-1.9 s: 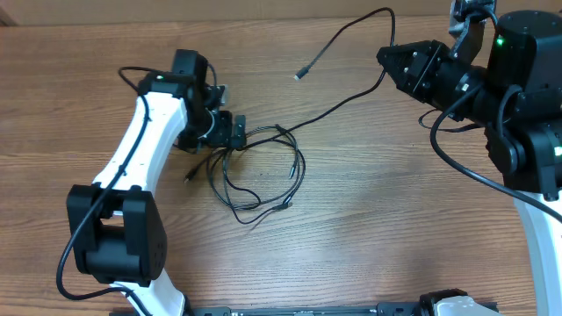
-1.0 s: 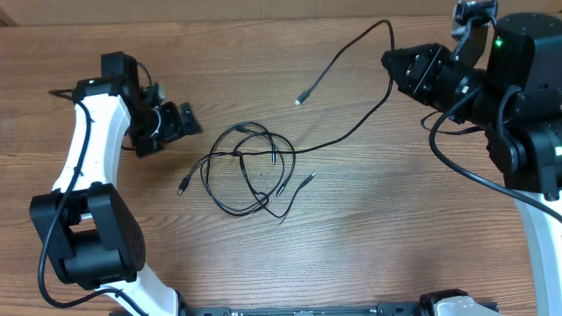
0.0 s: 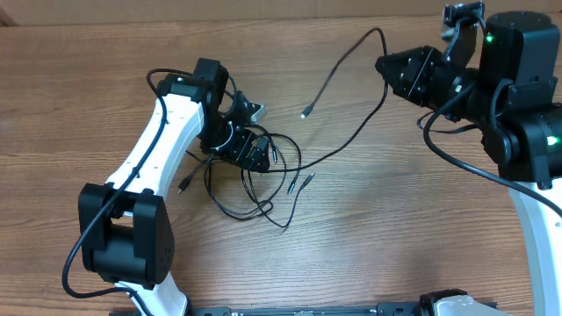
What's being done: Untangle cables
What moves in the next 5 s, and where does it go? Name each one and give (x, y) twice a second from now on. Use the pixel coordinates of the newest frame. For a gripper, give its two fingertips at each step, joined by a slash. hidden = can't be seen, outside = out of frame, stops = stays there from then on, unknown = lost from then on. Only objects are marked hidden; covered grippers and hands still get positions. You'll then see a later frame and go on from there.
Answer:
black USB cable 1: (312, 120) (309, 105) (335, 103) (361, 101) (386, 98) (418, 156) (430, 179) stops
black USB cable 2: (253, 172) (264, 183) (284, 172) (304, 162) (323, 151) (336, 148) (341, 147) stops
thin black USB cable: (267, 182) (277, 188) (295, 177) (313, 167) (332, 156) (343, 154) stops
robot's left gripper: (235, 156)/(268, 167) (232, 155)/(265, 167) (244, 150)/(274, 161) (245, 150)/(275, 161) (245, 150)/(275, 161) (247, 145)/(278, 156) (248, 142)/(279, 153) (236, 138)/(269, 150) stops
robot's right gripper: (379, 64)/(379, 64) (371, 26)/(371, 26) outside outside outside outside (503, 51)/(557, 72) (429, 97)/(466, 126) (415, 131)/(436, 163) (385, 160)/(397, 189) (398, 158)/(407, 184)

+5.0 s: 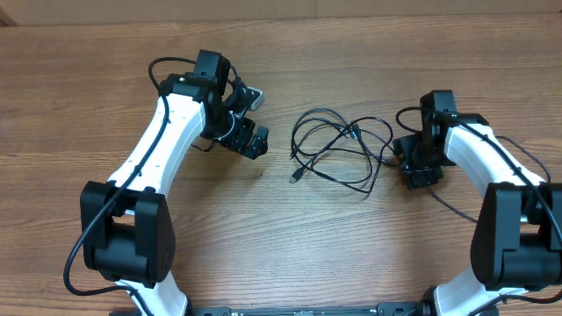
black USB cable 1: (432, 177) (432, 177) (432, 177) (432, 171) (426, 137) (439, 115) (452, 92) (457, 59) (441, 28) (365, 32) (408, 32)
black USB cable 2: (341, 147) (341, 147) (341, 147) (338, 152) (348, 155) (367, 160) (386, 165) (397, 169) stops
thin black USB cable: (347, 154) (347, 154) (347, 154) (345, 156) (354, 158) (374, 163) (394, 168) (406, 171) stops
robot's right gripper: (398, 158)/(407, 184) (406, 159)/(415, 183) (405, 167)/(413, 188) (411, 181)/(411, 181) (444, 127)/(444, 127) (490, 65)/(491, 65) (504, 48)/(504, 48) outside outside outside outside

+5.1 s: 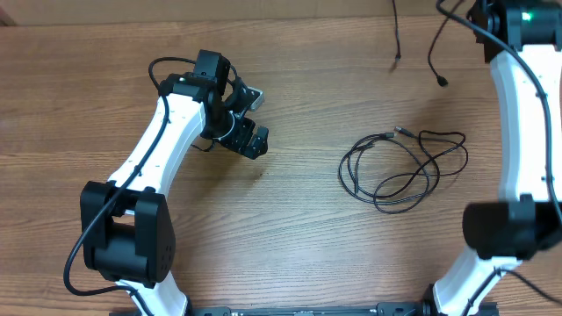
black USB cable 1: (423, 32) (475, 38) (508, 45) (511, 52) (514, 59) (516, 63) (516, 63) (516, 63) (516, 63) (515, 60) (509, 47)
robot's right gripper: outside outside outside outside (559, 107)/outside (554, 137)/outside (551, 151)/outside (558, 134)/outside (547, 142)/outside (560, 123)/outside (535, 68)/(547, 101)

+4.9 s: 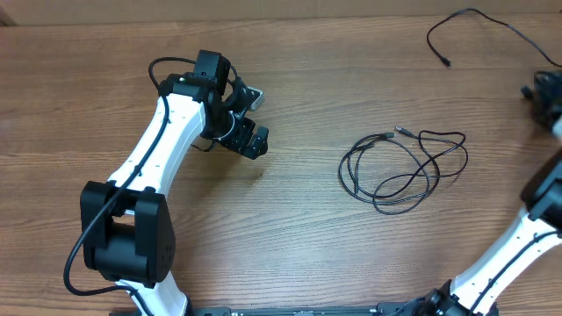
robot's right gripper: (545, 78)/(558, 112) (515, 65)/(528, 98) (487, 71)/(497, 101) (411, 54)/(429, 76) (402, 60)/(422, 83) (450, 96)/(478, 121) (489, 127)/(526, 146) (518, 137)/(554, 161) (521, 118)/(557, 142) (521, 115)/(556, 139) (531, 109)/outside

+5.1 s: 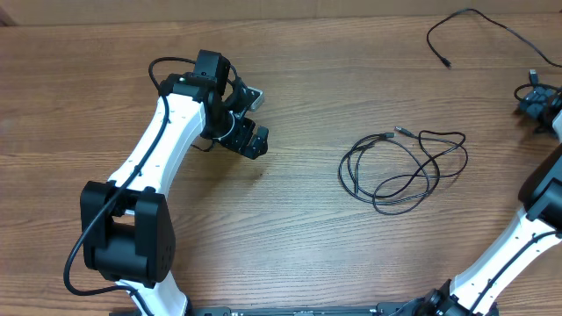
robot's right gripper: (533, 105)/outside (548, 85)/outside (540, 81)/outside (508, 109)/(536, 136) (514, 95)/(542, 130) (416, 128)/(455, 154) (394, 141)/(437, 164) (387, 159)/(425, 183) (388, 177)/(411, 192) (394, 169)/(417, 183) (397, 169)/(403, 171)

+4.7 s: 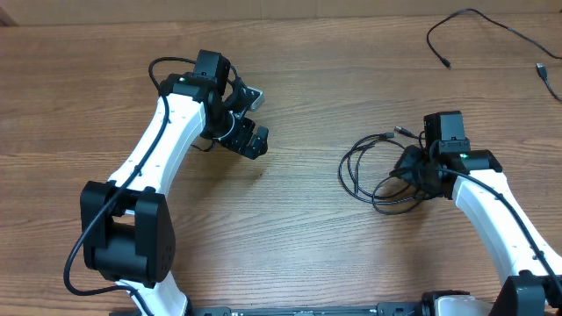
black USB cable 2: (397, 169) (395, 169) (371, 153) (329, 122) (313, 100) (350, 102) (368, 123) (379, 124) (416, 123) (446, 141) (466, 146)
thin black USB cable: (406, 171) (400, 169) (375, 162) (334, 151) (307, 145) (306, 150) (309, 150) (311, 150) (319, 148) (330, 153) (330, 153)
robot's right gripper: (398, 168)/(416, 178) (396, 170)/(399, 171) (403, 146)/(403, 146) (352, 33)/(352, 33) (328, 18)/(328, 18) outside outside outside outside outside outside

